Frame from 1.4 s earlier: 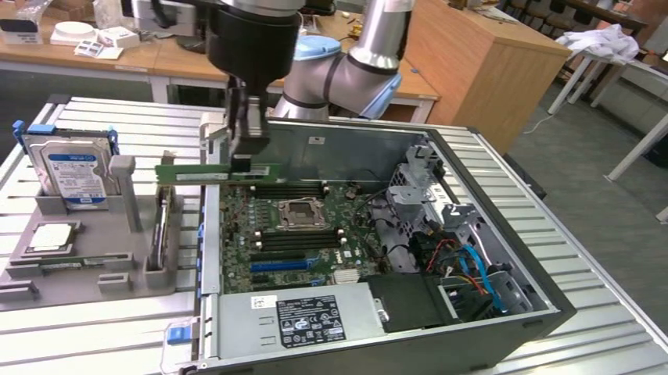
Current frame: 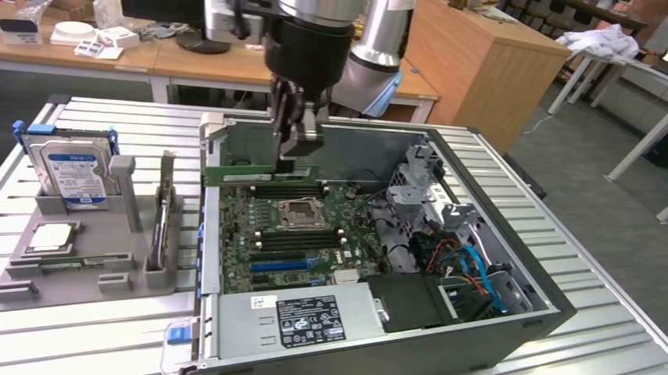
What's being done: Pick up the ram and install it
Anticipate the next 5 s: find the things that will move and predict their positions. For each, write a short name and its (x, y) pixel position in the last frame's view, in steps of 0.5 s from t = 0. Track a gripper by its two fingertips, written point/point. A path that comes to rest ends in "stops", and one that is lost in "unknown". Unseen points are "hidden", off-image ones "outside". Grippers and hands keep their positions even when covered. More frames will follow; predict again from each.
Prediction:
green RAM stick: (262, 175) (274, 175) (286, 176) (299, 176) (306, 176) (306, 176) (307, 175) (309, 175) (313, 175) (317, 176) (321, 176)
gripper: (281, 169)/(282, 170) (296, 169)/(297, 170) (310, 170)/(310, 171) (321, 170)/(321, 171) (323, 170)/(324, 171) (323, 170)/(324, 171) (323, 170)/(324, 171) (328, 170)/(328, 171) (334, 171)/(334, 171) (339, 171)/(339, 172) (340, 171)/(340, 172)

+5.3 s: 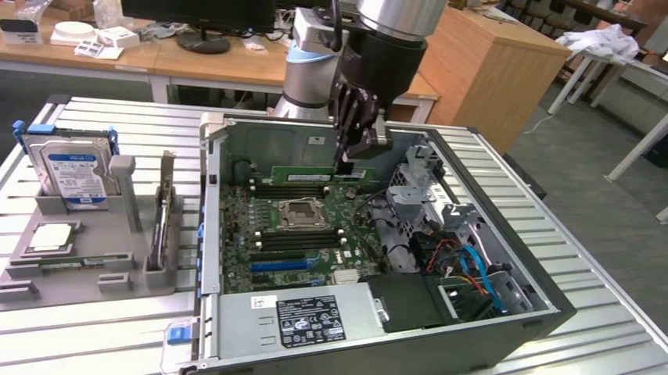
green RAM stick: (324, 176) (322, 172) (320, 168) (318, 164) (317, 160) (315, 156) (315, 154) (315, 155) (314, 157) (313, 161) (313, 164)
gripper: (340, 170)/(340, 171) (338, 167)/(339, 168) (337, 163)/(337, 164) (335, 159)/(335, 160) (333, 155)/(334, 156) (332, 151)/(332, 152) (331, 150)/(331, 151) (331, 150)/(331, 151) (330, 153)/(331, 153) (329, 156)/(330, 157) (328, 160)/(329, 161)

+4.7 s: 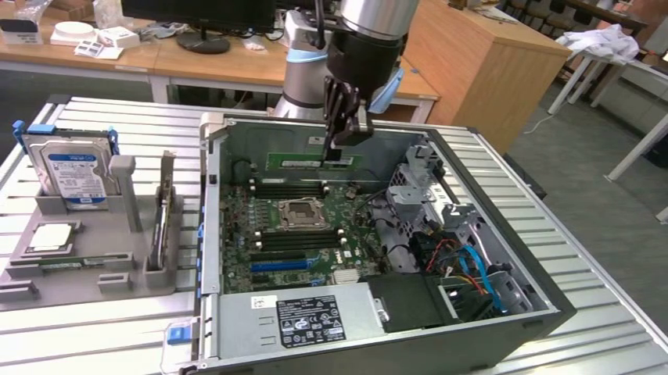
green RAM stick: (313, 162) (313, 165) (312, 167) (314, 168) (317, 168) (319, 168) (320, 168) (320, 171) (319, 174) (318, 178) (318, 180)
gripper: (329, 158)/(329, 159) (328, 161)/(328, 162) (327, 163)/(328, 164) (329, 163)/(329, 164) (334, 163)/(334, 164) (336, 163)/(336, 164) (336, 164)/(336, 165) (335, 167)/(335, 168) (334, 170)/(334, 171) (333, 173)/(333, 174) (332, 176)/(333, 177)

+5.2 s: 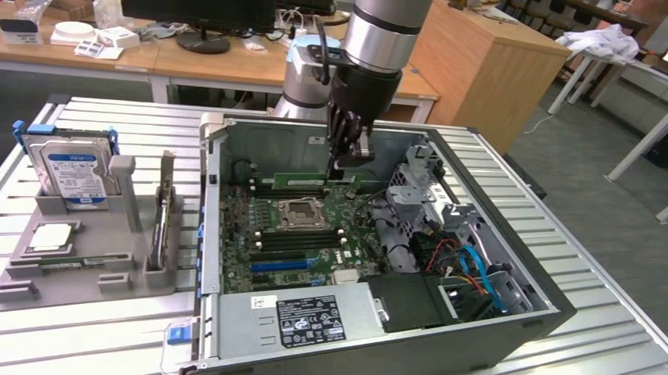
green RAM stick: (317, 181) (317, 183) (316, 184) (315, 185) (315, 187) (314, 188) (314, 190) (314, 191) stops
gripper: (332, 177)/(332, 178) (331, 179)/(332, 180) (331, 181)/(331, 182) (331, 181)/(331, 182) (331, 181)/(331, 182) (331, 182)/(331, 183) (330, 185)/(330, 186) (329, 188)/(329, 188) (328, 189)/(329, 190) stops

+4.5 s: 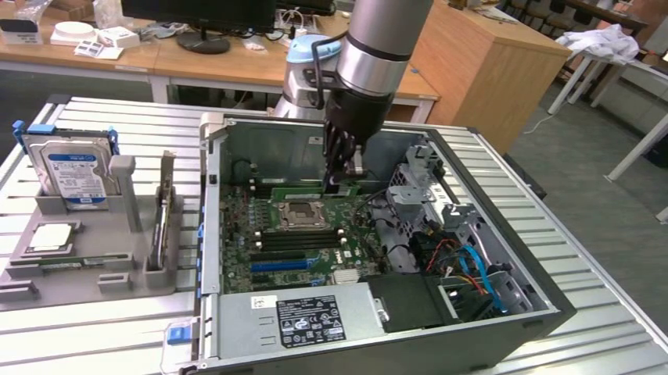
green RAM stick: (313, 195) (313, 197) (312, 198) (311, 200) (311, 201) (311, 202) (310, 204) (309, 207) (308, 209) stops
gripper: (328, 191)/(328, 192) (328, 193)/(328, 194) (327, 195)/(327, 196) (326, 196)/(327, 197) (326, 198)/(326, 198) (326, 199)/(326, 200) (325, 200)/(326, 201) (325, 203)/(325, 204) (324, 205)/(324, 206) stops

